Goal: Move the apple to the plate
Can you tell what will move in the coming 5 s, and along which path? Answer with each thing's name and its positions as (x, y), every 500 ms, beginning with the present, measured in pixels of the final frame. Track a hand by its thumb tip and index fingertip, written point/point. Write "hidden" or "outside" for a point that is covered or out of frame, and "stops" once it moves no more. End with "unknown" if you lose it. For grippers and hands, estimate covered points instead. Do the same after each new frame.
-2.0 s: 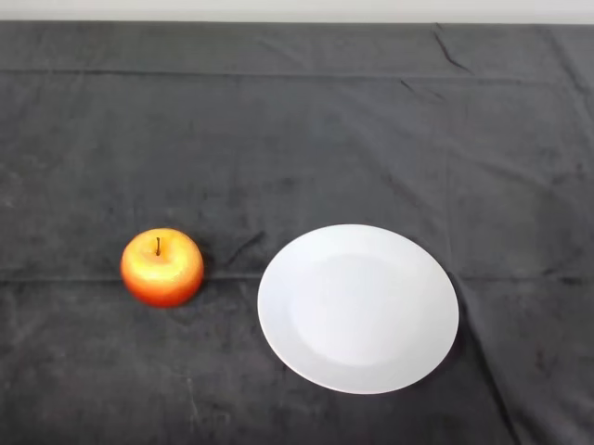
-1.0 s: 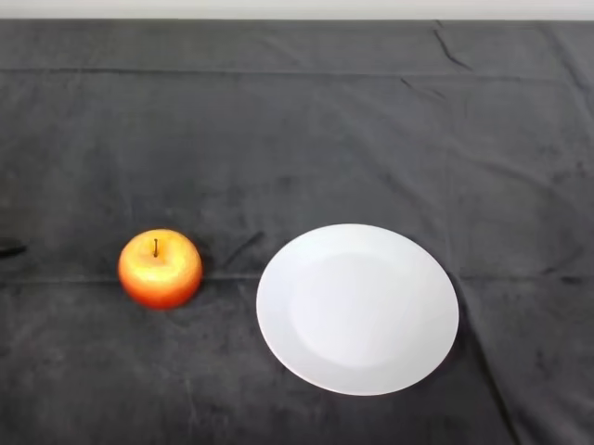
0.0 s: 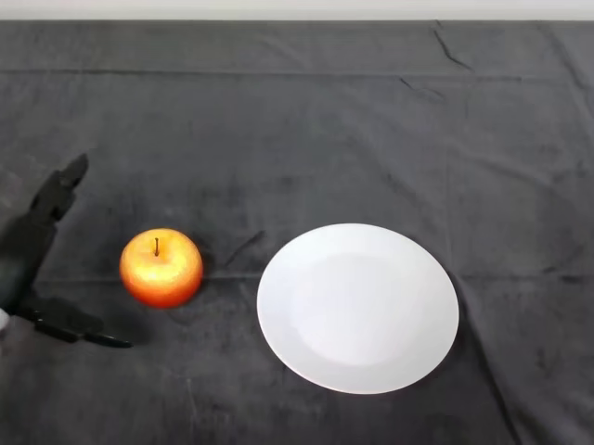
red-yellow apple: (162, 268) (162, 268) (165, 262) (165, 222) (238, 186) (293, 235) (319, 262) (332, 276) (338, 285) (339, 291) (339, 291)
black robot hand: (131, 344)/(85, 156) (185, 323)/(124, 149) (205, 311)/(160, 174) (206, 259)/(194, 175) (275, 232)/(268, 136) (324, 283)/(333, 190) (348, 313)/(364, 221) (359, 327)/(377, 235) (364, 337)/(384, 244) (355, 363)/(353, 173) (311, 327)/(288, 140)

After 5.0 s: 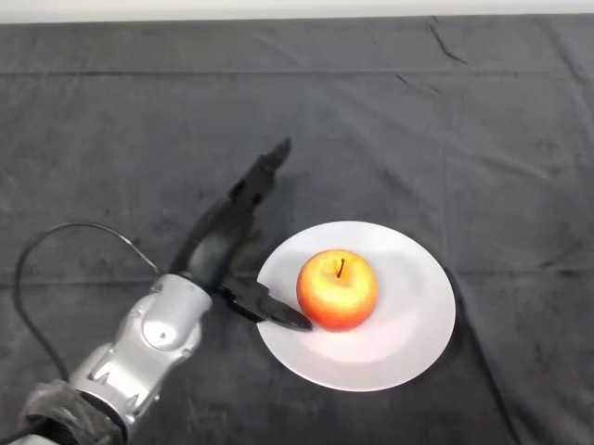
black robot hand: (311, 327)/(288, 140) (245, 272)/(187, 83) (149, 204)/(18, 11) (24, 161)/(0, 0) outside outside outside outside outside outside outside

